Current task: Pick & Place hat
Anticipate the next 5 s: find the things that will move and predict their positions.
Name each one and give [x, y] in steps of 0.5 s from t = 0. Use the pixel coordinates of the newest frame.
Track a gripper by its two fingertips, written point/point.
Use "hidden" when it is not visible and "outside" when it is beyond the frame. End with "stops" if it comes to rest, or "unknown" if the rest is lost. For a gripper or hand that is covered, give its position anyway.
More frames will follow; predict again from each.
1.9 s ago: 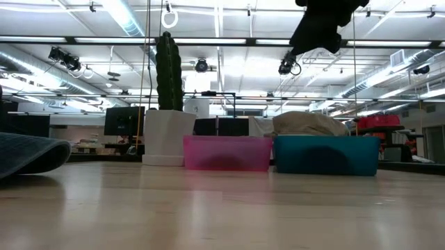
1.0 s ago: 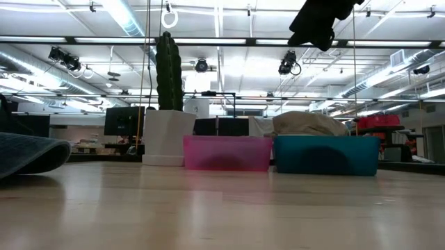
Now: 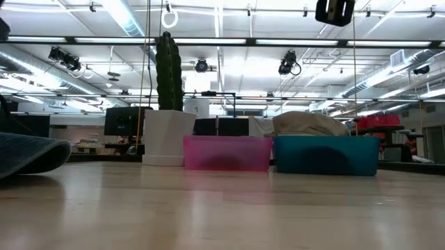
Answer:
dark blue denim cap: [25, 150] [25, 150] [25, 150] [26, 150] [32, 151] [37, 140] [41, 101] [75, 68] [132, 47] [193, 41] [215, 41]

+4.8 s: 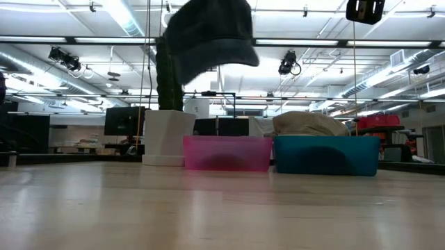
dark blue denim cap: [210, 37] [226, 49] [236, 57] [227, 61] [229, 76] [224, 90] [223, 102] [225, 112] [226, 118] [226, 125] [226, 131]
robot's left gripper: outside [224, 10]/[224, 10] [230, 12]/[230, 12] [230, 24]/[230, 24] [226, 37]/[226, 37] [227, 52]/[227, 52] [221, 61]/[221, 61] [221, 71]/[221, 71] [221, 75]/[221, 75] [227, 88]/[227, 88] [225, 98]/[225, 98]
robot's right gripper: outside outside outside/[319, 3] outside/[320, 5] outside/[306, 3] outside/[296, 2] outside/[296, 2] stops

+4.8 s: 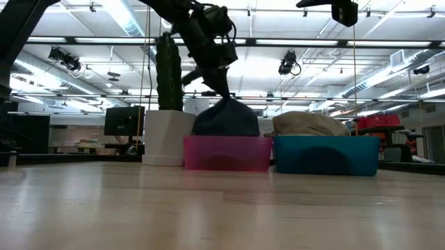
dark blue denim cap: [226, 129] [227, 133] [227, 137] stops
robot's left gripper: [227, 96]/[227, 96] [228, 102]/[228, 102] [231, 117]/[231, 117] [229, 119]/[228, 120] [231, 116]/[230, 119] [241, 85]/[243, 84] [272, 50]/[272, 50] [284, 50]/[284, 50] [230, 34]/[230, 34] [175, 23]/[175, 23] [140, 22]/[140, 22]
robot's right gripper: outside/[298, 5] outside/[298, 5] outside/[298, 6] outside/[299, 9] outside/[300, 11] [321, 7]/[324, 20] [346, 16]/[348, 27] [353, 21]/[353, 31] [340, 28]/[339, 37] [333, 32]/[333, 37] [333, 32]/[333, 37]

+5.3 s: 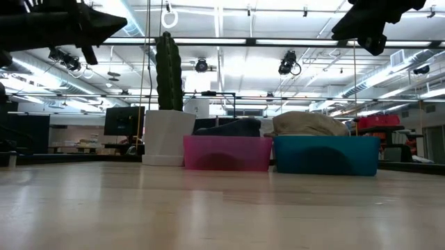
robot's left gripper: [127, 20]/[127, 20] [120, 20]/[120, 20] [117, 28]/[117, 27] [117, 47]/[117, 47] [118, 64]/[118, 64] [111, 63]/[111, 63] [111, 60]/[111, 60] stops
robot's right gripper: [333, 32]/[333, 37] [333, 32]/[333, 38] [333, 32]/[333, 37] [333, 32]/[333, 37] [333, 32]/[333, 37] [333, 32]/[333, 37] [331, 29]/[332, 34] [341, 19]/[341, 19] outside outside outside

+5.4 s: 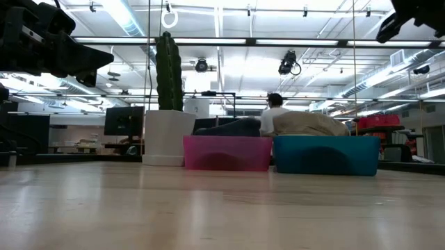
robot's right gripper: outside outside [360, 36]/[360, 36] [361, 58]/[361, 58] [360, 59]/[358, 61] stops

